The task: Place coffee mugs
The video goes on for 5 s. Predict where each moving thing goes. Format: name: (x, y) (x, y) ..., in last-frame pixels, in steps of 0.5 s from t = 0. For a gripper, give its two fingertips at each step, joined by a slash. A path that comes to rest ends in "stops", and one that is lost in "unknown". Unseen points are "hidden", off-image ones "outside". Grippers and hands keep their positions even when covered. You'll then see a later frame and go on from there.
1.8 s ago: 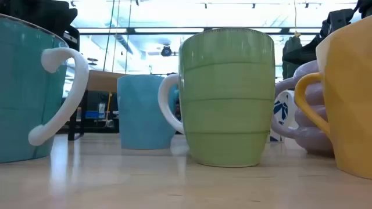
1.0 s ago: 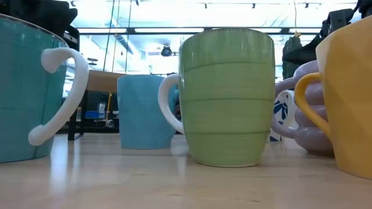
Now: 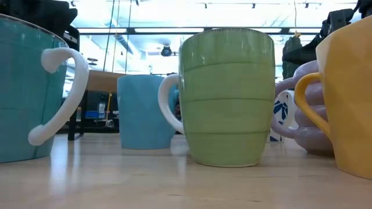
robot's left gripper: (77, 12)/(69, 7) outside outside (87, 1)/outside (104, 21)/(102, 18) (108, 21)/(106, 18) (110, 25)/(109, 23) (110, 25)/(109, 23) (110, 26)/(109, 23) (110, 26)/(109, 23) (110, 20)/(109, 17)
robot's right gripper: (282, 58)/(282, 58) (283, 44)/(283, 45) (285, 29)/(285, 30) (267, 35)/(267, 36) (256, 54)/(257, 56) (257, 70)/(258, 73) (269, 93)/(268, 94) (269, 99)/(268, 99) (274, 100)/(273, 100) (267, 74)/(266, 74) (236, 37)/(235, 38)

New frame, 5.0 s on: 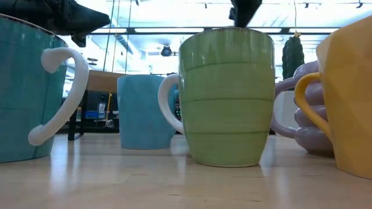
robot's left gripper: (110, 20)/(109, 17) (117, 13)/(117, 12) (129, 15)/(129, 14) (133, 25)/(133, 24) (134, 24)/(134, 23) (134, 24)/(134, 23) (134, 24)/(134, 23) (136, 33)/(135, 32) (133, 32)/(132, 31) (133, 29)/(133, 28) (134, 24)/(134, 23)
robot's right gripper: (236, 37)/(235, 38) (215, 41)/(215, 42) (211, 42)/(210, 42) (211, 53)/(210, 53) (211, 55)/(210, 56) (209, 55)/(208, 56) (206, 48)/(205, 50) (208, 26)/(207, 31) (218, 23)/(218, 25) (229, 45)/(232, 45) (225, 55)/(230, 54)

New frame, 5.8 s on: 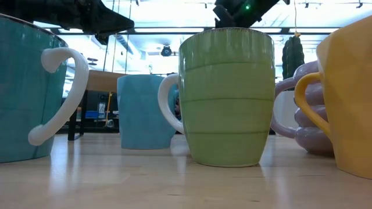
robot's right gripper: (206, 48)/(211, 50) (188, 54)/(192, 56) (191, 50)/(194, 51) (206, 42)/(207, 43) (213, 33)/(211, 34) (211, 32)/(209, 33) (203, 49)/(200, 49) (201, 52)/(200, 51) (199, 50)/(199, 51) (202, 43)/(202, 43) (209, 49)/(209, 49)

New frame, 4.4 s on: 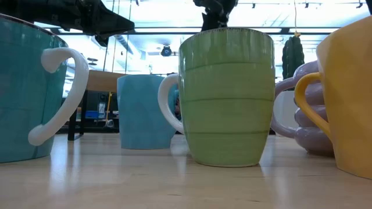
robot's right gripper: (199, 42)/(199, 43) (208, 47)/(208, 47) (207, 50)/(208, 51) (202, 41)/(204, 43) (217, 43)/(213, 44) (226, 46)/(221, 45) (225, 47)/(219, 46) (223, 59)/(219, 58) (216, 56)/(214, 56) (215, 54)/(215, 55) (211, 43)/(211, 43)

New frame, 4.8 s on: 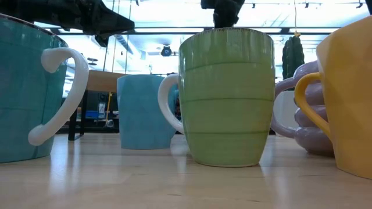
robot's right gripper: (212, 45)/(212, 45) (209, 53)/(209, 54) (206, 58)/(206, 58) (201, 56)/(201, 56) (203, 65)/(203, 65) (203, 65)/(203, 65) (204, 66)/(203, 66) (201, 65)/(201, 65) (195, 61)/(196, 61) (194, 54)/(195, 55) (210, 57)/(207, 54)

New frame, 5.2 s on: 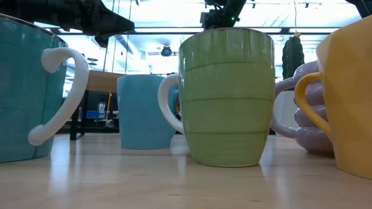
robot's left gripper: (134, 26)/(134, 25) (138, 31)/(138, 30) (160, 43)/(160, 43) (174, 63)/(175, 63) (180, 75)/(180, 75) (178, 73)/(178, 73) (176, 80)/(176, 80) (175, 73)/(175, 73) (176, 68)/(181, 66) (177, 72)/(184, 70) (178, 73)/(185, 71)
robot's right gripper: (210, 57)/(207, 55) (215, 61)/(215, 60) (212, 61)/(213, 61) (212, 66)/(213, 67) (208, 65)/(209, 66) (211, 67)/(212, 67) (212, 73)/(213, 73) (217, 67)/(217, 67) (215, 65)/(217, 67) (209, 60)/(212, 65) (206, 58)/(210, 62)

